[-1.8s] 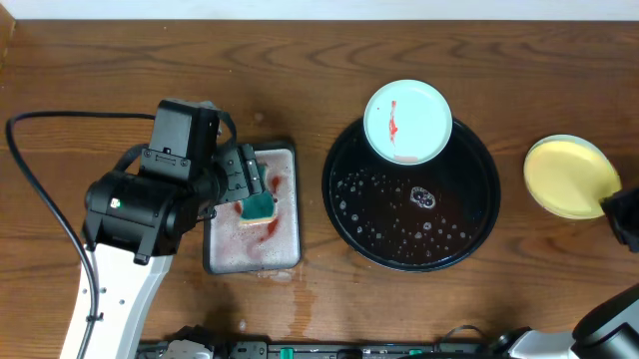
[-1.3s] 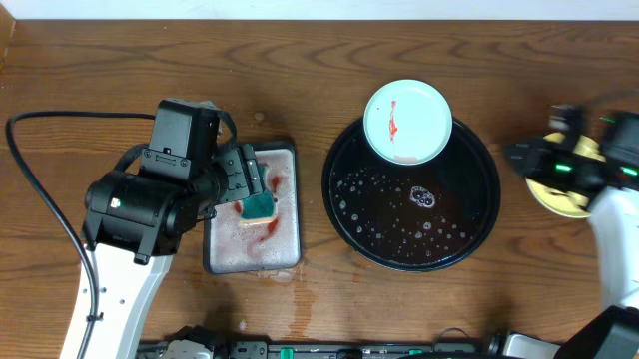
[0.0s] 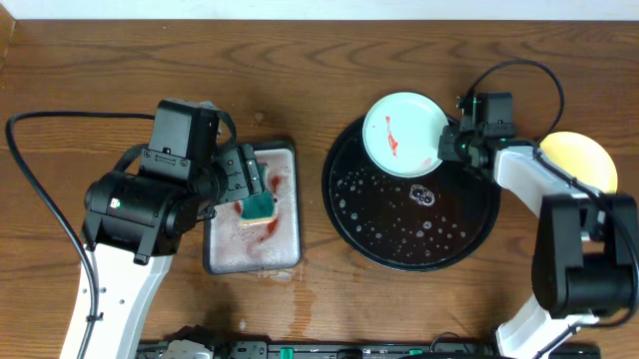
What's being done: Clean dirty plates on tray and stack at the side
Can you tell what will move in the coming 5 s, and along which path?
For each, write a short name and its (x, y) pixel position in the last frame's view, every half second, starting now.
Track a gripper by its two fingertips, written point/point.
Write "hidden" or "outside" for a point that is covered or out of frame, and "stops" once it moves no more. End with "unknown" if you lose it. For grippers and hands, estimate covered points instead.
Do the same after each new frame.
pale green plate: (405, 135) (410, 160) (414, 184) (415, 189) (415, 189) (415, 189) (415, 189) (411, 191) (399, 200) (390, 209) (387, 207)
green and yellow sponge: (257, 196) (257, 198) (257, 200) (259, 205) (260, 211) (261, 217) (264, 219) (281, 200) (333, 210) (380, 229) (363, 209)
robot's left gripper: (206, 174)/(254, 164) (206, 174)/(254, 164) (218, 187)/(262, 178) (251, 208)/(270, 204) (255, 216)/(273, 212) (241, 203)/(261, 198) (252, 209)/(255, 208) (276, 179)/(279, 178) (349, 176)/(352, 176) (377, 213)/(380, 213) (350, 196)/(353, 196)
robot's right gripper: (449, 141)/(449, 141) (458, 198)/(458, 198) (450, 189)/(462, 192) (454, 185)/(468, 185) (454, 186)/(468, 186) (453, 186)/(469, 186) (469, 179)/(487, 183) (449, 196)/(456, 198) (431, 212)/(431, 212) stops

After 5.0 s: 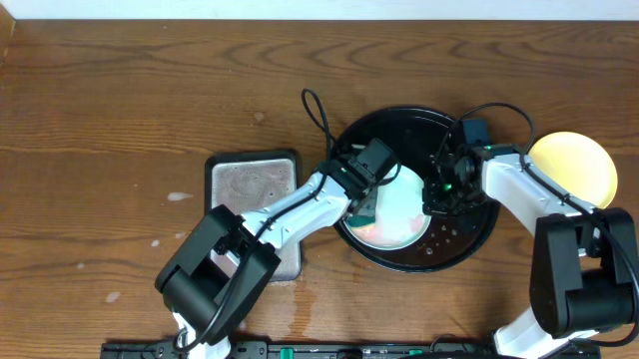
pale green plate: (387, 207) (387, 207) (386, 207) (385, 206) (385, 205) (385, 205) (385, 204) (386, 205) (417, 185) (424, 173) (422, 167)
green and yellow sponge: (363, 209) (392, 206) (362, 211) (381, 203) (391, 218) (377, 200) (383, 182) (294, 182) (261, 198) stops
robot's left gripper: (350, 196)/(353, 196) (404, 200)/(407, 200) (351, 195)/(354, 196) (377, 183)/(380, 183) (400, 207)/(403, 208) (348, 180)/(350, 181) (359, 167)/(362, 168) (265, 151)/(269, 151) (243, 184)/(265, 180) (240, 178)/(269, 173) (216, 176)/(262, 168)
robot's right gripper: (428, 211)/(428, 211) (428, 210)/(428, 210) (428, 210)/(428, 210) (427, 211)/(427, 211) (428, 210)/(428, 210) (427, 211)/(427, 211) (427, 210)/(427, 210) (428, 205)/(428, 205) (465, 182)/(465, 182) (466, 169)/(466, 169) (457, 166)/(457, 166)

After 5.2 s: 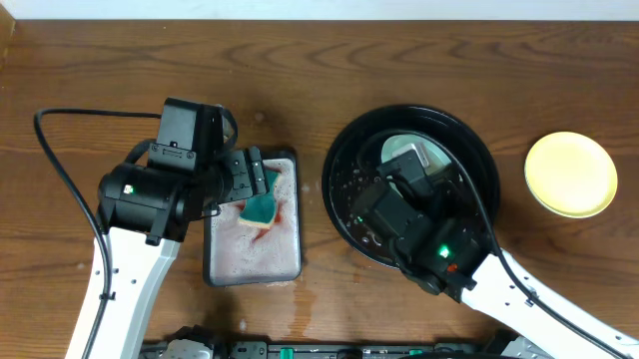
pale green plate: (420, 168) (418, 169) (418, 169) (420, 168) (420, 167) (420, 167) (420, 167) (423, 167) (425, 167) (433, 161) (528, 159)
robot's right gripper: (452, 167)/(452, 167) (449, 168)/(449, 168) (450, 168)/(450, 168) (451, 167)/(451, 167) (453, 166)/(453, 166) (453, 166)/(453, 166) (454, 166)/(454, 166) (454, 166)/(454, 166) (455, 166)/(455, 166) (471, 164)/(471, 164) (589, 173)/(589, 173)

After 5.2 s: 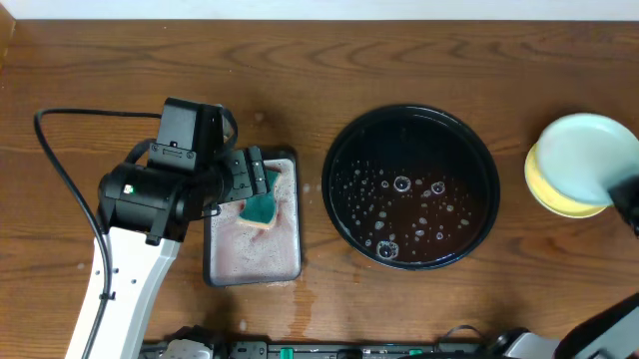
pale green plate: (588, 160) (579, 177) stops
robot's left gripper: (215, 176)/(262, 167) (215, 176)/(262, 167) (215, 176)/(262, 167) (215, 176)/(262, 167) (215, 176)/(262, 167) (215, 176)/(262, 167) (215, 176)/(262, 167) (208, 171)/(256, 163) (172, 192)/(218, 183) (176, 208)/(219, 200) (180, 208)/(221, 200)
robot's right gripper: (626, 198)/(626, 198) (578, 145)/(590, 163) (418, 162)/(453, 156) (424, 163)/(470, 143) (441, 208)/(493, 191) (438, 215)/(489, 198) stops

